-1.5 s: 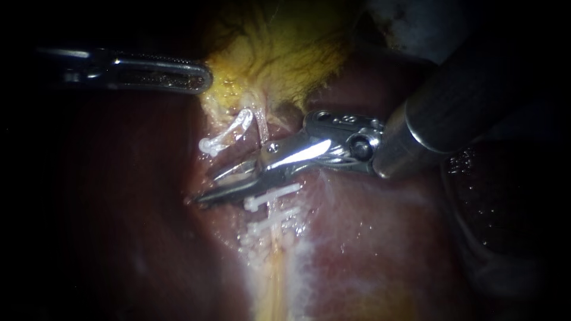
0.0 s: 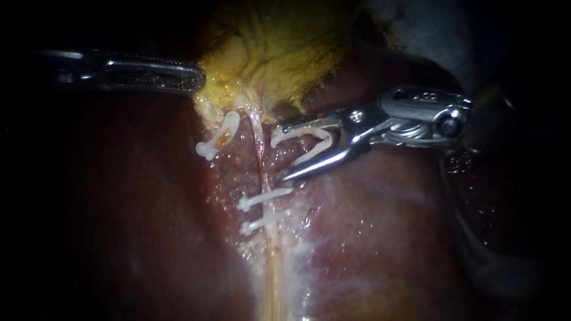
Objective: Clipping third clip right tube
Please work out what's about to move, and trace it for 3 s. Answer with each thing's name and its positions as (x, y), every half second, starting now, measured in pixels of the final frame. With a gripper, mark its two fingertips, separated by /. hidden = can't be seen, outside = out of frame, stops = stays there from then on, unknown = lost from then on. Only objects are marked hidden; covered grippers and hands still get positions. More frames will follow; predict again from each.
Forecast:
white surgical clip: (302, 147) (305, 146) (282, 150) (262, 153) (258, 145) (251, 140) (244, 136)
right gripper: (271, 132)/(281, 179) (276, 130)/(285, 173) (257, 137)/(261, 174) (233, 143)/(243, 175) (227, 136)/(239, 165) (219, 136)/(227, 156) (211, 136)/(216, 147)

